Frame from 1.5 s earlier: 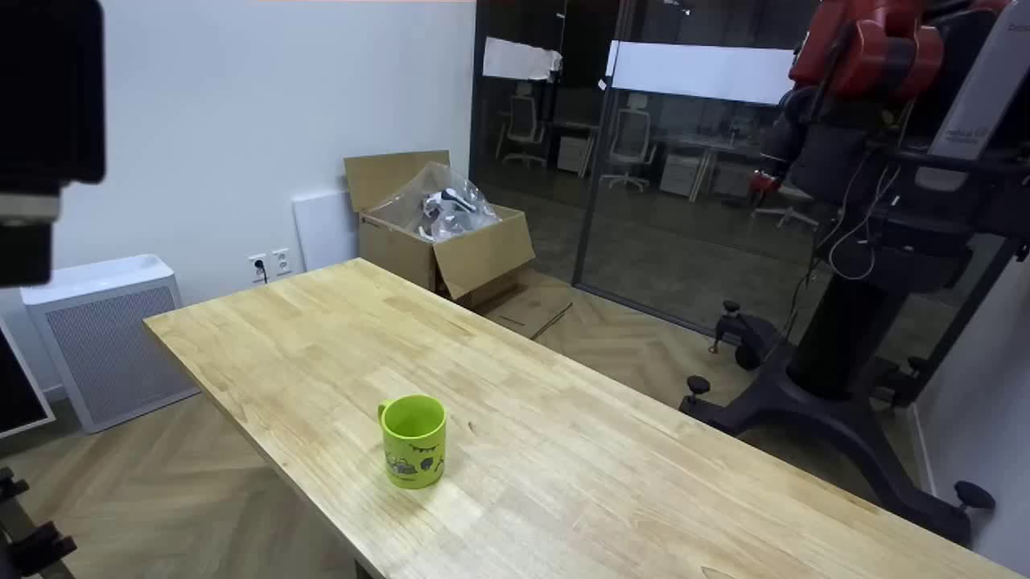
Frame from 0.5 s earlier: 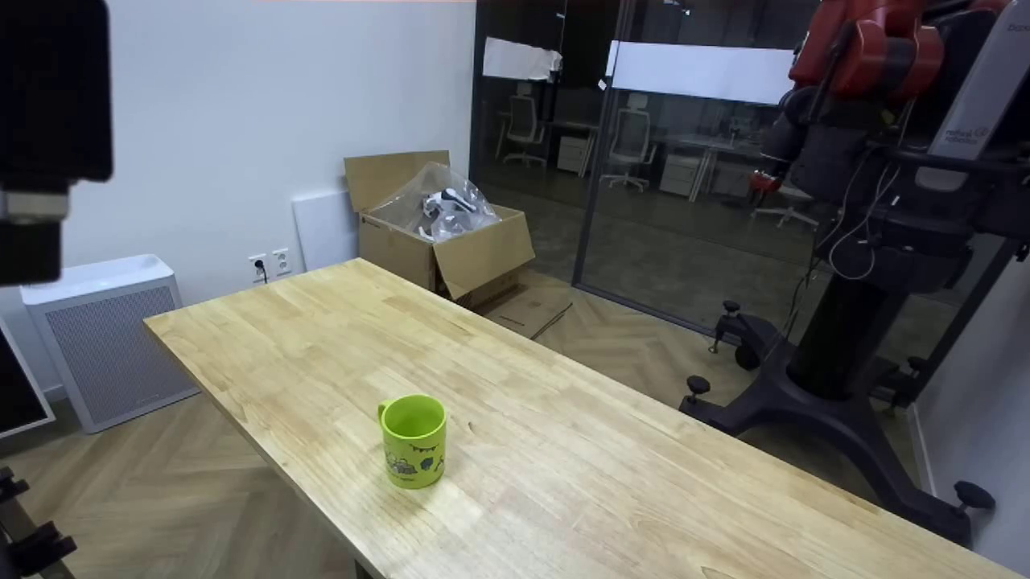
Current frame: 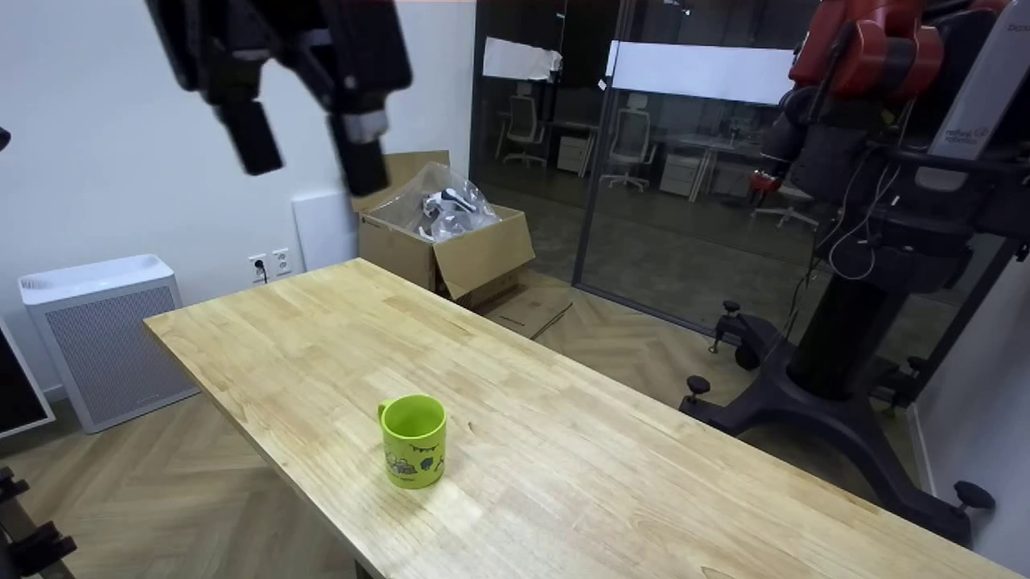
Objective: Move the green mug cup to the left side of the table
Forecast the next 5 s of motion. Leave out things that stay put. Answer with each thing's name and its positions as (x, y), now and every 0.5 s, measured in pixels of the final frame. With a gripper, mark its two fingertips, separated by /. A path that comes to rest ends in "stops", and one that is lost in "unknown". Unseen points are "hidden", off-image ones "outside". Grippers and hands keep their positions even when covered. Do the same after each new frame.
gripper: (369, 186)/(272, 168) (493, 163)/(392, 160) (525, 214)/(429, 194) (536, 310)/(453, 286) (563, 308)/(487, 301) (540, 321)/(465, 316) (494, 327)/(425, 323) (469, 330)/(403, 323) (426, 370)/(358, 349) (449, 383)/(380, 366) (473, 408)/(406, 393)

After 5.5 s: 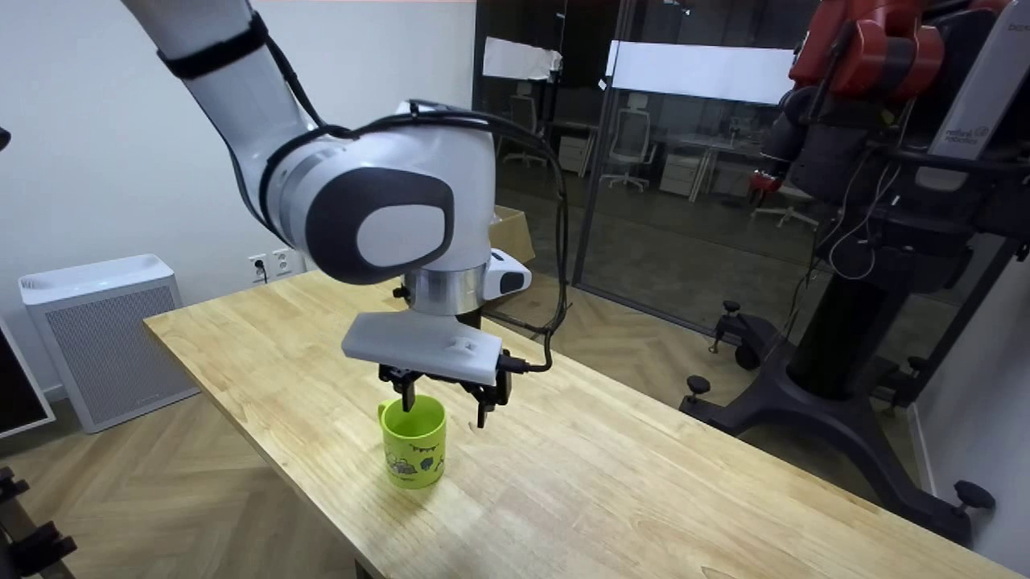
green mug: (414, 441) (414, 441) (414, 441) (419, 443) (418, 436) (451, 418) (480, 394) (477, 386) (462, 379) (446, 381) (440, 387)
gripper: (480, 420)/(413, 407) (490, 426)/(426, 415) (483, 433)/(430, 425) (467, 432)/(445, 431) (454, 425)/(447, 425) (485, 407)/(479, 406) (513, 389)/(506, 388) (516, 380)/(510, 379) (494, 373)/(487, 372) (481, 377)/(475, 376) (476, 382)/(469, 381)

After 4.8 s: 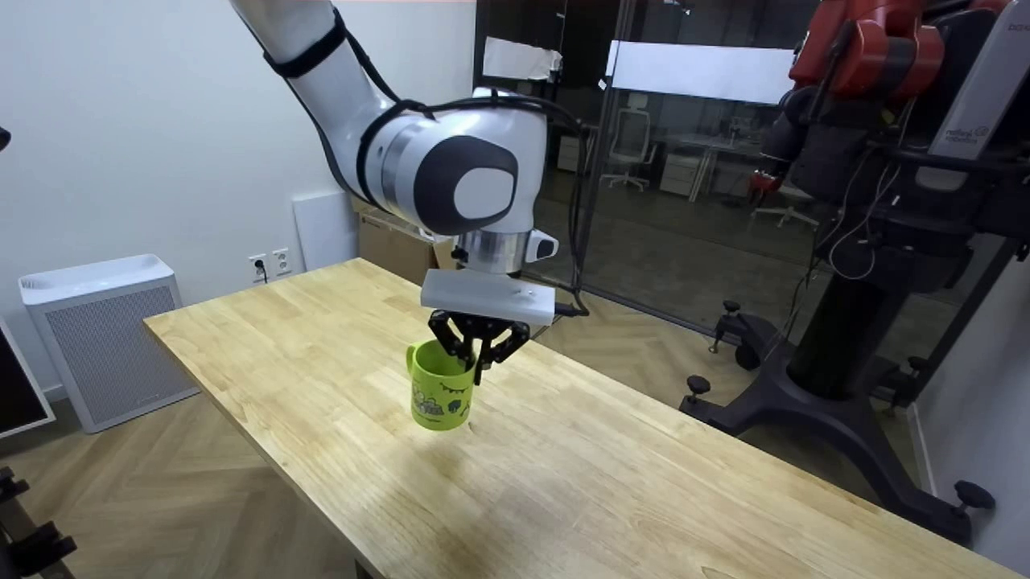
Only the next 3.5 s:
green mug: (441, 384) (438, 390) (436, 395) (472, 391) (509, 390) (529, 396) (537, 399) (538, 399)
gripper: (477, 380)/(470, 380) (475, 384)/(468, 383) (471, 391)/(465, 390) (510, 384)/(504, 383) (541, 391)/(535, 389) (559, 399)/(554, 397) (564, 402)/(558, 400) (582, 393)/(554, 383)

